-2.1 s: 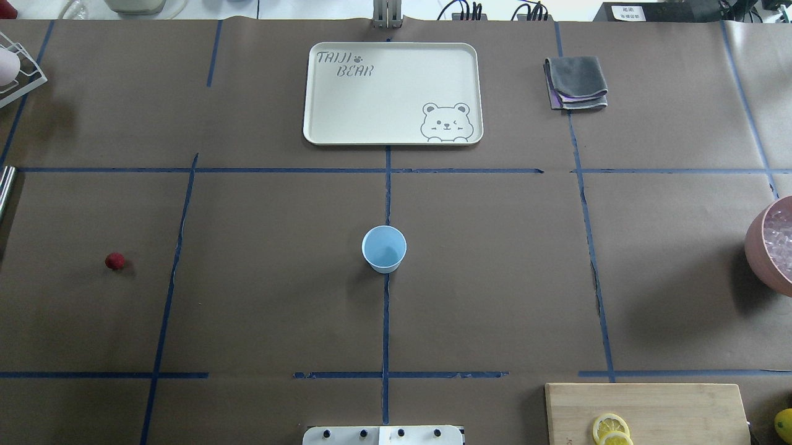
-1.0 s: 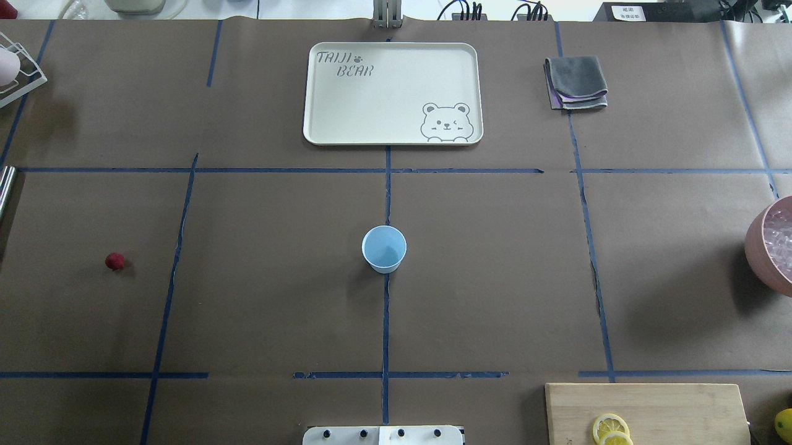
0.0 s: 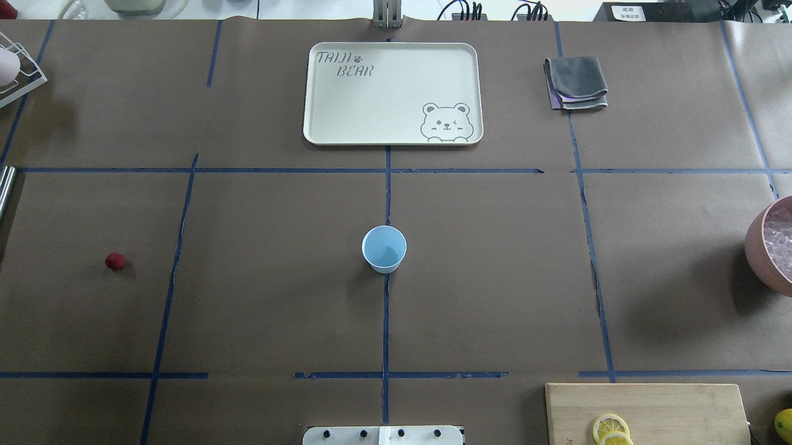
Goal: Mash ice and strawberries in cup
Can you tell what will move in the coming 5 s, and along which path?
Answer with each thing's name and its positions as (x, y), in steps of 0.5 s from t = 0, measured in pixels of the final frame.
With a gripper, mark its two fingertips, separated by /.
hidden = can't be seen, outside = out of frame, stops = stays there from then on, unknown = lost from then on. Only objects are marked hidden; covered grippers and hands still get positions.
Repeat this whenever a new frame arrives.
clear ice cube: hidden hidden hidden hidden hidden hidden hidden hidden (779, 236) (634, 210) (480, 221)
robot's right gripper: outside outside outside outside (791, 248)/outside (786, 250)/outside (786, 252)/outside outside (776, 230)/(791, 236) (637, 204)/(651, 213) (463, 217)/(475, 228)

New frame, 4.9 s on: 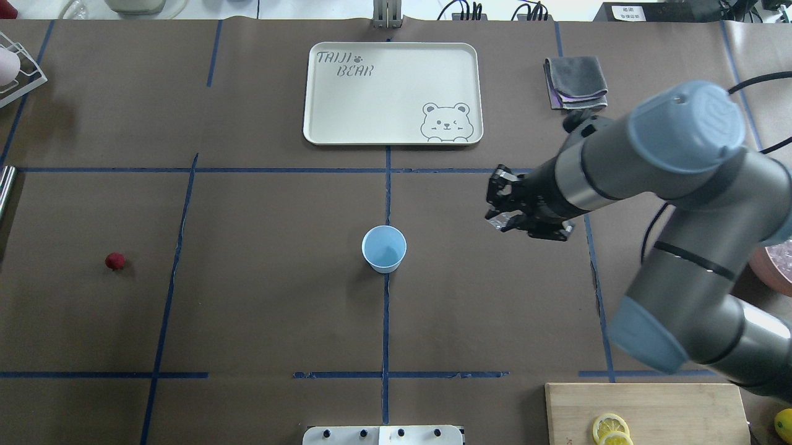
clear ice cube: (500, 220) (416, 224) (399, 234) (391, 245) (386, 252) stops
robot's right gripper: (498, 216)/(511, 226) (405, 218)/(416, 229) (390, 230)/(401, 241) (388, 230)/(401, 244) (384, 208)/(420, 245) (502, 185)/(543, 218) (675, 179)/(726, 199) (777, 192)/outside outside outside outside

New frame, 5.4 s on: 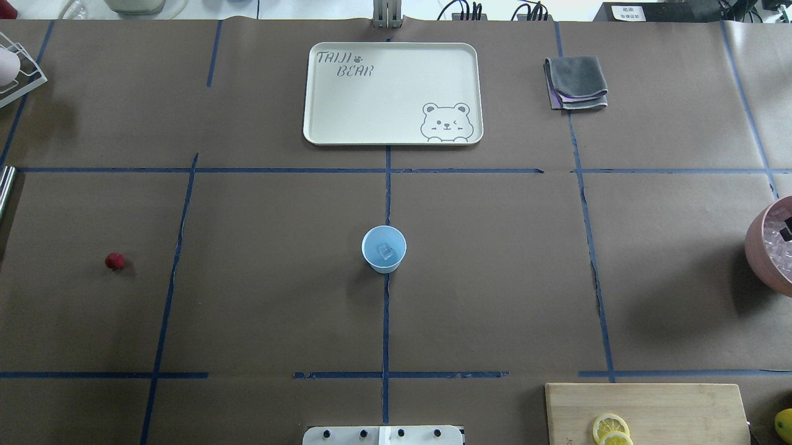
clear ice cube: hidden hidden hidden (783, 210) (672, 193) (476, 227) (442, 237) (412, 247) (381, 256) stops
robot's right gripper: (787, 238)/outside (786, 242)/outside outside (779, 215)/outside (644, 187)/(658, 192) (471, 220)/(483, 227) (392, 227)/(403, 235) (385, 234)/(400, 244) (394, 218)/(434, 244) (540, 201)/(590, 217) (705, 201)/(759, 201)

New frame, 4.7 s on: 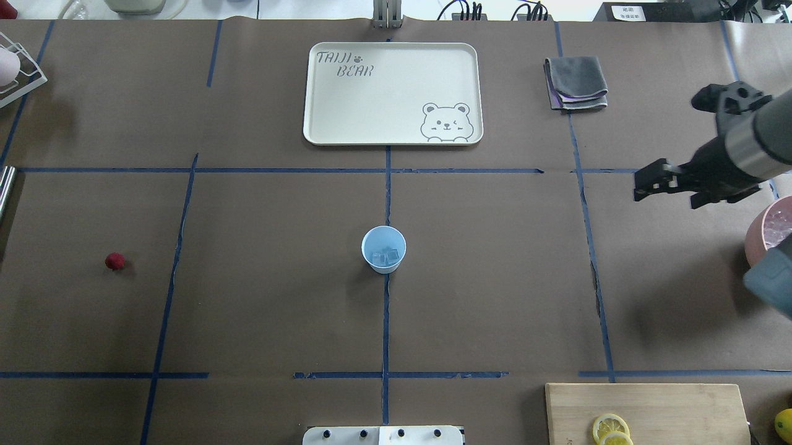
robot's right gripper: (626, 197)/(679, 205) (748, 212)/outside outside outside outside outside outside outside outside outside (770, 209)/(781, 203)

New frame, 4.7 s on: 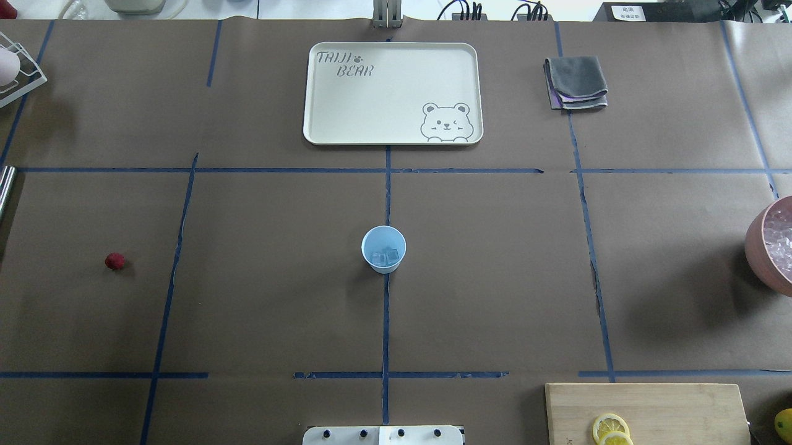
clear ice cube: hidden (673, 182) (538, 200) (434, 217) (395, 234) (390, 246) (385, 249) stops
robot's left gripper: outside outside outside outside outside outside outside outside/(32, 215) (80, 249)/(122, 253) (80, 256)/(123, 260) (86, 260)/(127, 264)
robot's right gripper: outside (703, 193)/(715, 191) (525, 204)/(538, 205) (419, 219)/(432, 222) (391, 232)/(403, 236) (384, 243)/(399, 247) (370, 233)/(409, 243) (454, 179)/(503, 199) (572, 156)/(620, 175) (595, 156)/(642, 174) (596, 156)/(643, 173)

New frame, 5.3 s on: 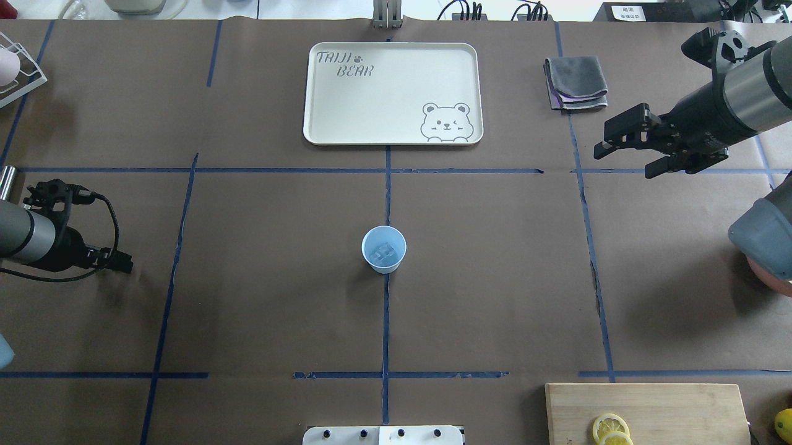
red strawberry: hidden hidden hidden (197, 231) (268, 236) (339, 242) (381, 243) (382, 250) (381, 259) stops
robot's left gripper: (92, 264)/(131, 268) (110, 266)/(125, 268) (121, 252)/(134, 255) (231, 227)/(244, 228) (353, 263)/(368, 264) (372, 266)/(388, 267) (375, 252)/(392, 252) (373, 249)/(396, 249) (364, 244)/(405, 245) (297, 202)/(336, 203) (115, 162)/(155, 171)
robot's right gripper: (596, 156)/(643, 173) (596, 155)/(643, 173) (595, 154)/(643, 171) (607, 150)/(655, 168) (615, 149)/(662, 168) (617, 147)/(665, 166) (619, 147)/(667, 166) (620, 148)/(668, 167) (622, 148)/(669, 168) (682, 147)/(730, 162) (759, 147)/outside

